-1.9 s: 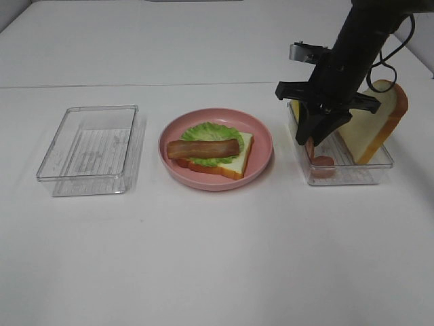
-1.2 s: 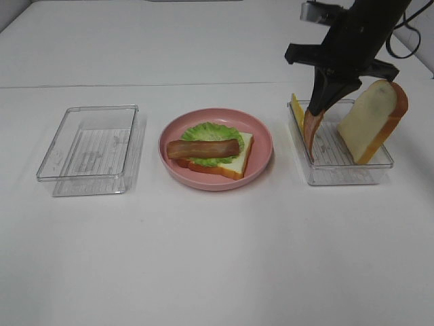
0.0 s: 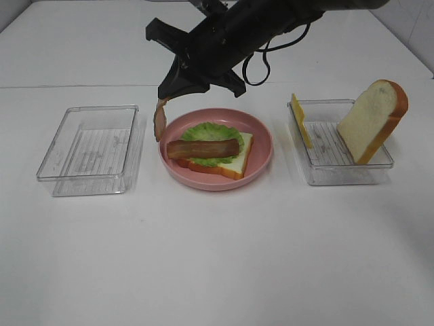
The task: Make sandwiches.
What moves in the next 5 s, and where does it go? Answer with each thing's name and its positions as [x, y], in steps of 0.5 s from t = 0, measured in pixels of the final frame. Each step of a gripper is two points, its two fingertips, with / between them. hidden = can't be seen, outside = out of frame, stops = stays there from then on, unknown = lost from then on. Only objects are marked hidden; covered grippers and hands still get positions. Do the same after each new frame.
bacon strip: [160, 119] [180, 128] [205, 135] [214, 146] stops
yellow cheese slice: [301, 121] [301, 121] [301, 121] [301, 121] [301, 121] [301, 121] [301, 121] [301, 121] [301, 121] [301, 110] [274, 98]
black robot gripper: [160, 98]/[164, 98] [188, 113]/[192, 113] [215, 123]/[228, 125] [216, 119]/[257, 122] [256, 88]/[301, 86] [282, 76]/[325, 75] [281, 99]/[314, 96] [285, 112]/[309, 108] [292, 111]/[303, 109] [297, 101]/[302, 99] [272, 86]/[277, 84]

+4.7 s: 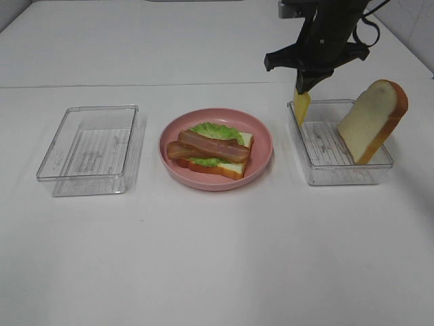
yellow cheese slice: [301, 103] [250, 93] [199, 82] [186, 119] [193, 134] [207, 142] [213, 145] stops
black robot gripper: [299, 94]/[304, 92] [249, 80]/[254, 78] [199, 66]/[203, 64] [188, 106]/[192, 104] [197, 121]/[207, 120] [205, 123]/[230, 124] [236, 97]/[272, 98] [284, 60]/[326, 60] [318, 73]/[362, 74] [353, 86]/[398, 88] [370, 93]/[412, 93]

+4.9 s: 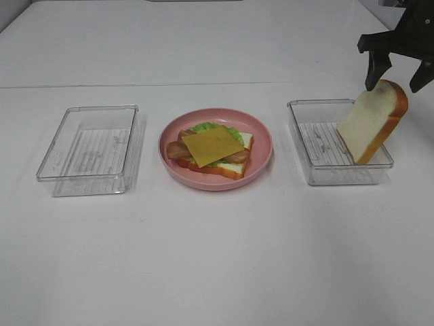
white bread slice: [373, 122] [373, 121] [378, 113] [322, 84] [239, 67] [198, 101] [199, 124] [206, 130] [210, 136] stops
black robot gripper: [368, 91]/[414, 92] [378, 104]/[403, 97] [384, 94]/[402, 87] [333, 63]/[352, 59] [253, 44]/[273, 41] [211, 79]/[229, 80] [211, 106]/[227, 108] [220, 111]/[240, 113] [224, 105]/[265, 116] [262, 69]/[318, 74] outside

